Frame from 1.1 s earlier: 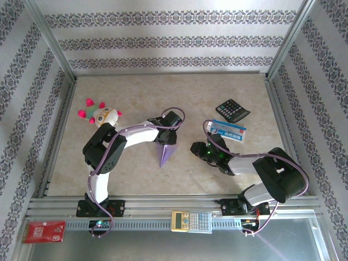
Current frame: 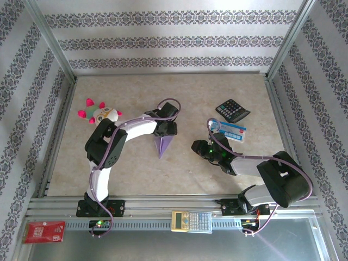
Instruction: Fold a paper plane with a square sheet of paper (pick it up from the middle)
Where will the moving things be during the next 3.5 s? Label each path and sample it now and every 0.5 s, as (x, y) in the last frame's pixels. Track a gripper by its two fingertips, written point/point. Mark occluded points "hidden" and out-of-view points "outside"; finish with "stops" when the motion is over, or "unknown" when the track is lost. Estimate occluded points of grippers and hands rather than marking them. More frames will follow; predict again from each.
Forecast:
robot's left gripper: (163, 132)/(173, 131) (161, 127)/(172, 127) (124, 118)/(140, 115) (89, 130)/(110, 126) (93, 128)/(113, 125) (101, 123)/(120, 122) stops
robot's right gripper: (192, 145)/(195, 147) (192, 147)/(195, 149) (197, 123)/(209, 124) (235, 124)/(255, 127) (234, 121)/(253, 123) (229, 122)/(247, 124) stops

